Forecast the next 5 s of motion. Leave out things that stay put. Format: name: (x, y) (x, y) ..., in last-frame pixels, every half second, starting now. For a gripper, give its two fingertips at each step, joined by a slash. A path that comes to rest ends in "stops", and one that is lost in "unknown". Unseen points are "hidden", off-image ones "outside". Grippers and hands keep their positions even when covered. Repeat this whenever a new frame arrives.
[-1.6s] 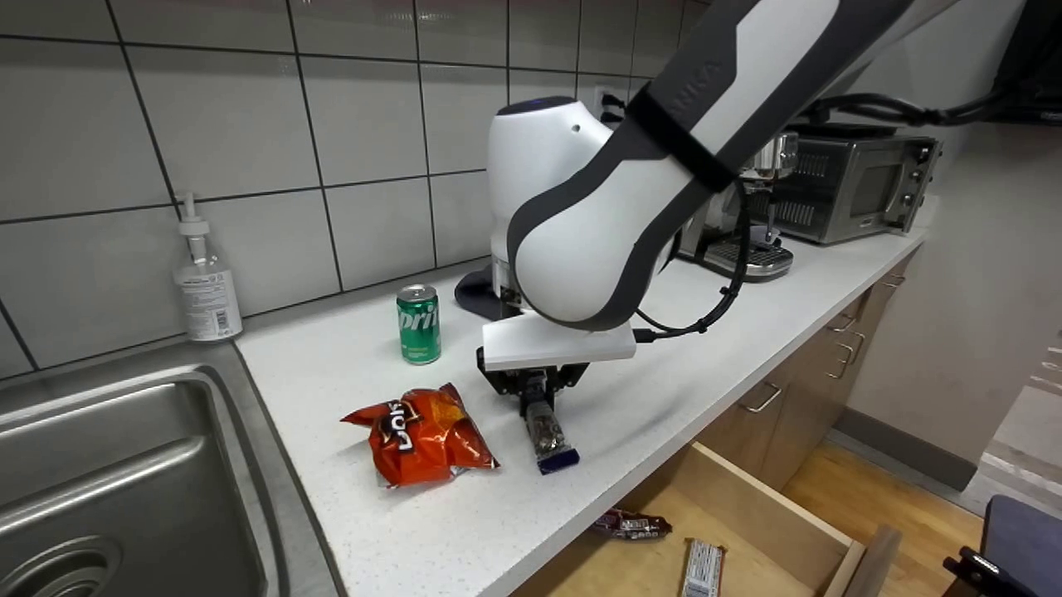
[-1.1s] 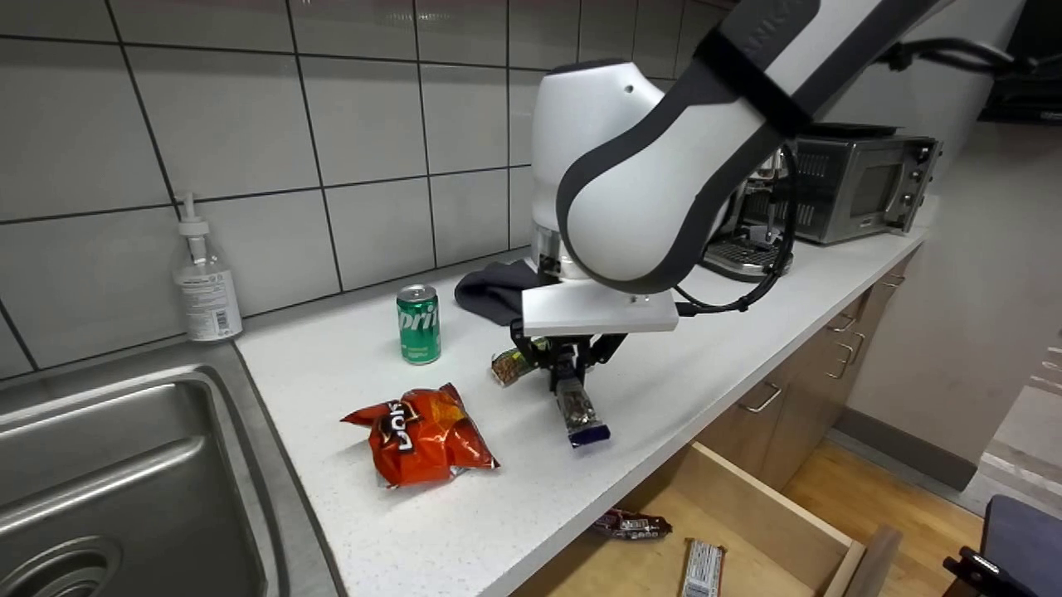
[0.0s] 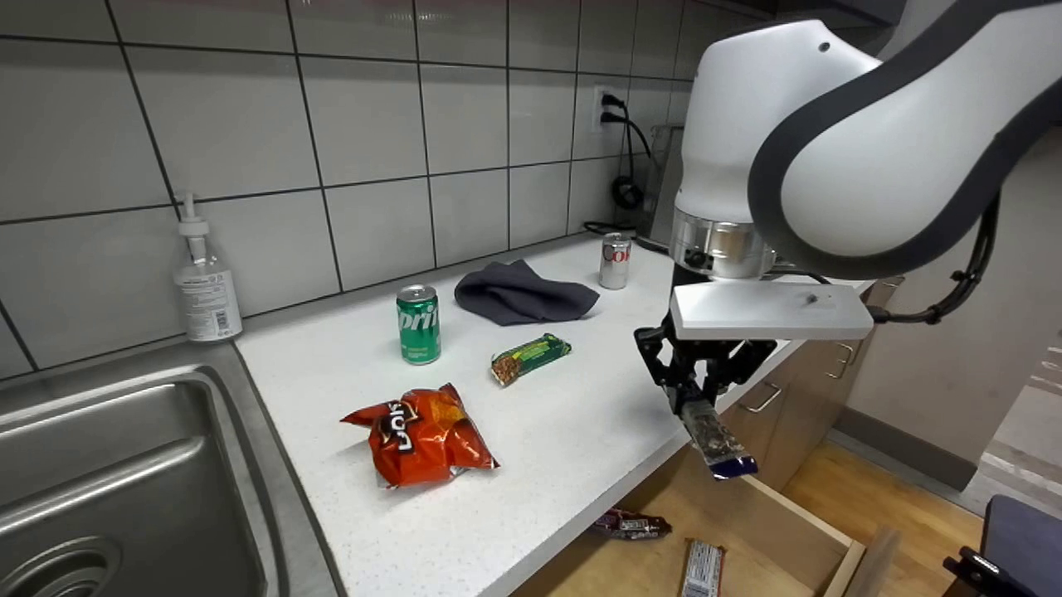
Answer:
dark snack bar with blue end: (712, 434) (721, 479) (730, 524) (723, 564) (730, 582) (757, 585) stops
gripper: (703, 407)/(677, 409) (742, 463)/(713, 465) (740, 494)/(710, 492) (728, 518)/(698, 513) (739, 523)/(677, 510) (731, 485)/(648, 467) (697, 423)/(618, 410) (665, 378)/(590, 369) (625, 362)/(556, 353) (586, 353)/(521, 344) (568, 347)/(504, 337)

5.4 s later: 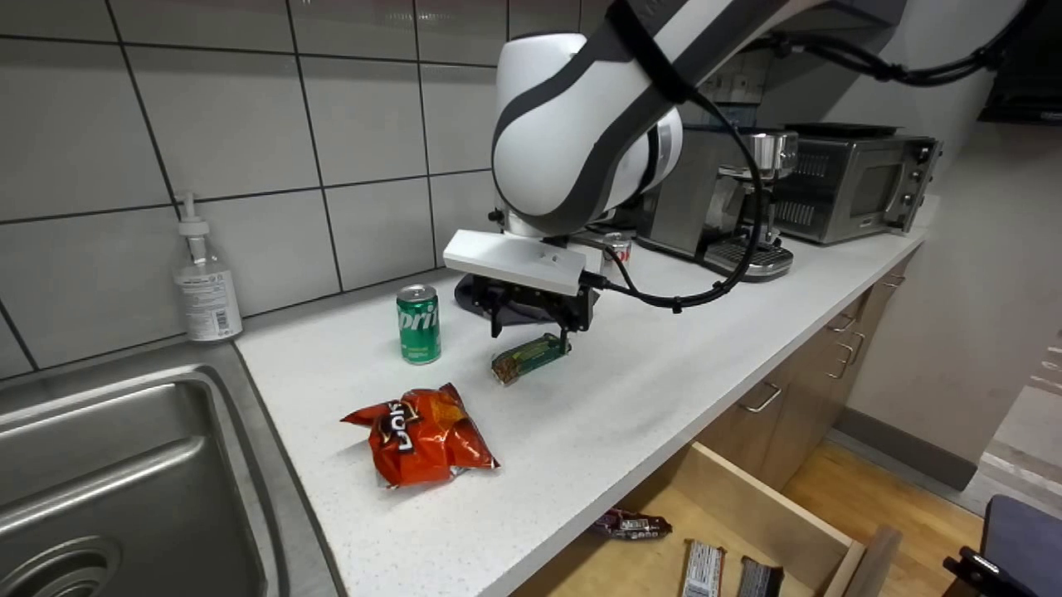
gripper: (562, 348)/(499, 335) (561, 349)/(499, 336) (561, 349)/(499, 336) (561, 348)/(500, 334) (565, 342)/(508, 323) (562, 351)/(506, 331) (554, 357)/(501, 336) (549, 361)/(497, 340) (543, 364)/(497, 345) (529, 363)/(507, 354) (526, 361)/(504, 351)

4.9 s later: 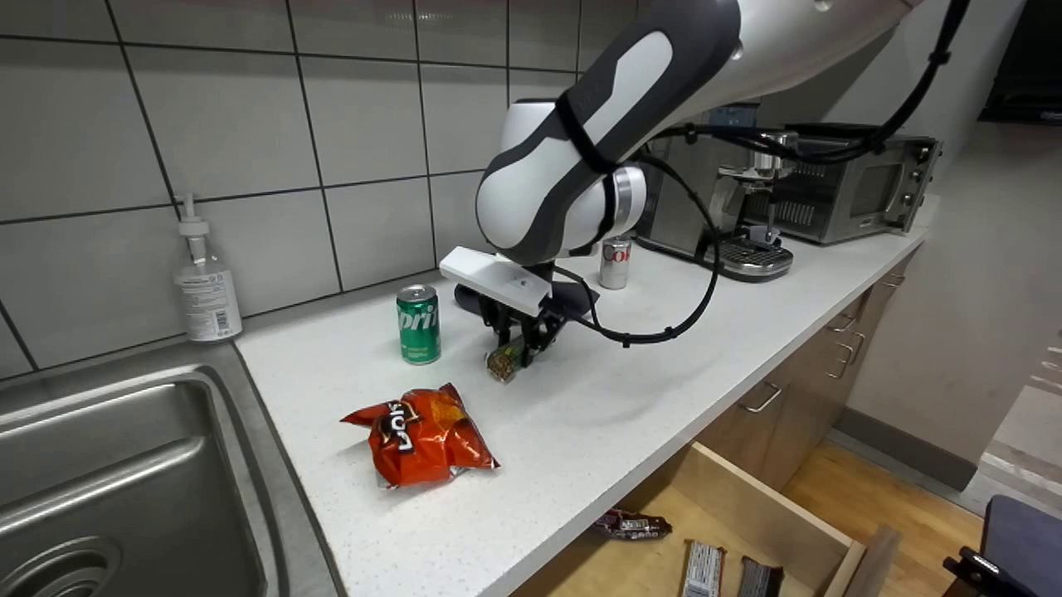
green granola bar: (518, 352) (517, 348) (516, 344) (530, 365) (561, 387) (594, 407) (627, 428) (660, 448) (689, 471) (697, 485) (704, 506)
gripper: (527, 362)/(506, 353) (521, 353)/(499, 343) (526, 355)/(503, 344) (544, 376)/(518, 365) (575, 398)/(547, 387) (616, 417)/(587, 405) (650, 438)/(621, 423) (681, 460)/(651, 442) (712, 481)/(679, 462) (727, 491)/(693, 470) (727, 508)/(695, 487)

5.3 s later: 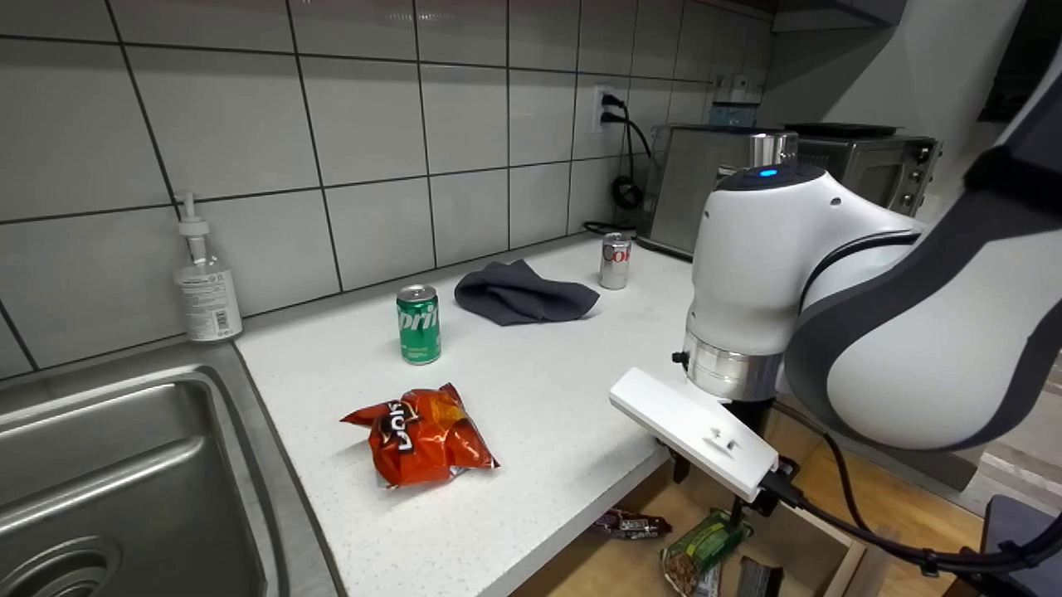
gripper: (735, 516)/(682, 481) (732, 507)/(652, 468) (752, 470)/(666, 453) (769, 448)/(687, 450) (766, 437)/(687, 445) (763, 437)/(686, 446) (763, 455)/(689, 474) (810, 498)/(736, 529) (871, 540)/(797, 581) (900, 568)/outside (909, 588)/outside

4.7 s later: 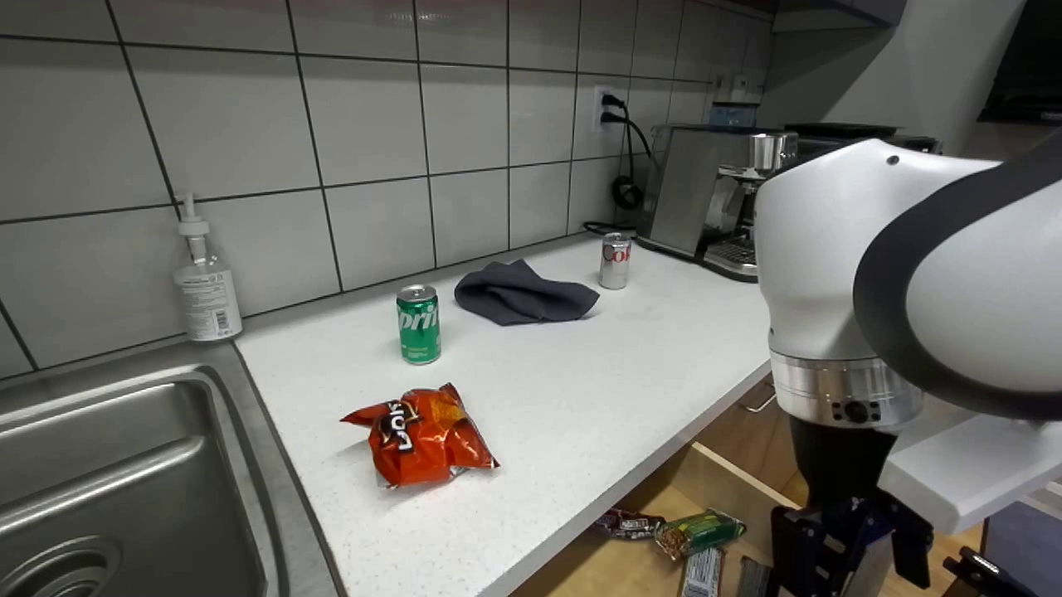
dark snack bar with blue end: (758, 585) (758, 585) (758, 585) (752, 583) (720, 571) (685, 558) (661, 544) stops
green granola bar: (699, 534) (699, 534) (699, 534) (694, 530) (673, 512) (649, 494) hidden hidden hidden hidden hidden
wooden drawer: (714, 544) (714, 544) (714, 544) (710, 544) (691, 542) (670, 540) (653, 538) stops
gripper: (904, 578)/outside outside outside outside outside (792, 590)/outside (751, 564)/outside outside (750, 568)/outside (758, 544)/outside (747, 534)/(708, 591)

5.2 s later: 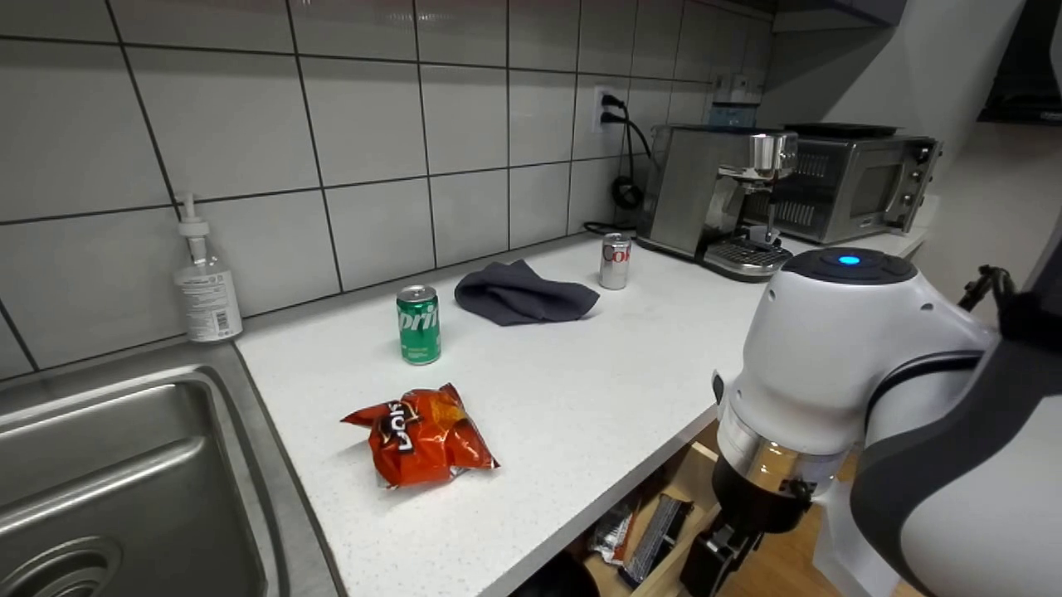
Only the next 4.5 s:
wooden drawer: (645, 537) (634, 538) (614, 541) (606, 544) stops
gripper: (743, 542)/outside (723, 547)/(671, 592) (694, 531)/(636, 563) (671, 515)/(612, 545) (669, 516)/(610, 546) (673, 526)/(612, 560) (711, 496)/(651, 530) (708, 438)/(652, 468) (700, 407)/(644, 435) (701, 408)/(645, 436)

